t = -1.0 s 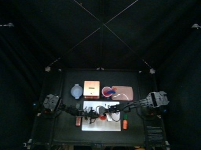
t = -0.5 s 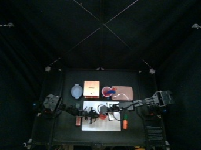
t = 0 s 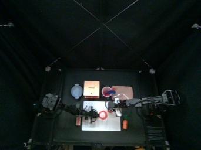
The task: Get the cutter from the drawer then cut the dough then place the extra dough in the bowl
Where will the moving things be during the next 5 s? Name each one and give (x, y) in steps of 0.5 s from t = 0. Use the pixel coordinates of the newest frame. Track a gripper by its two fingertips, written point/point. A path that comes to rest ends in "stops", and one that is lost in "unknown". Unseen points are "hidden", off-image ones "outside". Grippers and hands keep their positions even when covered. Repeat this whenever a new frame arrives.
red dough ring: (103, 115) (103, 115) (103, 115) (102, 115) (101, 115) (101, 115) (101, 115) (101, 115) (101, 113) (97, 103) (86, 92)
left gripper: (100, 115)/(100, 116) (100, 115)/(100, 116) (101, 115)/(100, 116) (100, 113)/(99, 117) (100, 112)/(99, 117) (101, 112)/(100, 117) (101, 112)/(100, 116) (101, 112)/(100, 114) (101, 111)/(100, 112) (97, 102)/(97, 103) (86, 91)/(86, 92)
right gripper: (109, 109)/(109, 111) (111, 109)/(111, 111) (112, 108)/(113, 111) (111, 108)/(112, 111) (110, 106)/(111, 111) (109, 104)/(110, 110) (109, 104)/(109, 110) (109, 104)/(109, 110) (109, 104)/(109, 110) (107, 103)/(108, 109) (103, 102)/(103, 107)

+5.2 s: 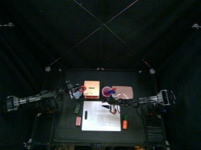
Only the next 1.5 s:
red dough ring: (82, 89) (77, 89) stops
left gripper: (81, 87)/(82, 88) (76, 88)/(76, 89) stops
right gripper: (101, 101)/(101, 106) (99, 101)/(99, 105) (98, 101)/(97, 105) (97, 101)/(97, 105)

